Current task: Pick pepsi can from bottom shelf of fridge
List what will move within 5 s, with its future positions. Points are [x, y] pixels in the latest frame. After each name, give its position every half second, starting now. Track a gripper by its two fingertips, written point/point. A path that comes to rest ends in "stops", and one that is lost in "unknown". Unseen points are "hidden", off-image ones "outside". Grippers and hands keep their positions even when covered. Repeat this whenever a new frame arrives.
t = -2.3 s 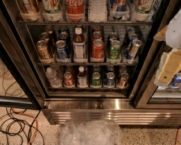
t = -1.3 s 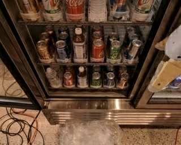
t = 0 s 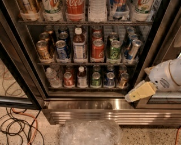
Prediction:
robot gripper: [126, 99]/[145, 70] [123, 97]/[143, 71] [119, 95]/[140, 72] [115, 94]/[138, 73] [112, 95]/[135, 76] [108, 97]/[131, 80] [106, 98]/[128, 83] [107, 99]/[131, 83] [108, 101]/[134, 84] [108, 102]/[135, 85] [106, 102]/[132, 85]

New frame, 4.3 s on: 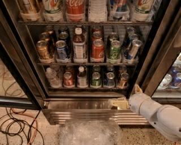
robot gripper: [109, 102]/[136, 85] [107, 102]/[133, 85] [103, 103]/[128, 87] [101, 104]/[121, 89] [103, 100]/[116, 90] [103, 98]/[116, 88] [100, 99]/[119, 85] [98, 99]/[119, 84] [96, 97]/[117, 82] [95, 95]/[116, 80] [94, 93]/[115, 77]

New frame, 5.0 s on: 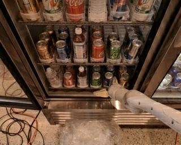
blue pepsi can: [108, 79] [107, 79] [106, 79] [105, 79] [105, 79] [105, 78] [105, 78] [105, 74] [106, 76] [108, 78] [114, 81]
blue pepsi can: [110, 72] [108, 71] [107, 71] [106, 70] [105, 69] [105, 69] [105, 69] [105, 70] [105, 71] [105, 74] [106, 79]
robot gripper: [94, 93]/[115, 77] [95, 90]/[114, 76] [95, 87]/[112, 74] [97, 84]/[111, 73] [100, 80]/[110, 74] [100, 80]/[110, 73] [100, 79]/[111, 72] [99, 75]/[111, 69] [99, 76]/[111, 70] [102, 79]/[113, 72] [107, 81]/[119, 75]

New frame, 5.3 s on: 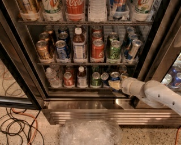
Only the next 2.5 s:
blue pepsi can: [115, 82] [117, 82] [116, 83] [114, 88] [114, 93] [115, 96]
robot gripper: [109, 81]/[121, 76] [110, 82]/[123, 76] [109, 83]/[122, 77] [107, 88]/[120, 81] [107, 94]/[120, 86] [108, 97]/[121, 88]

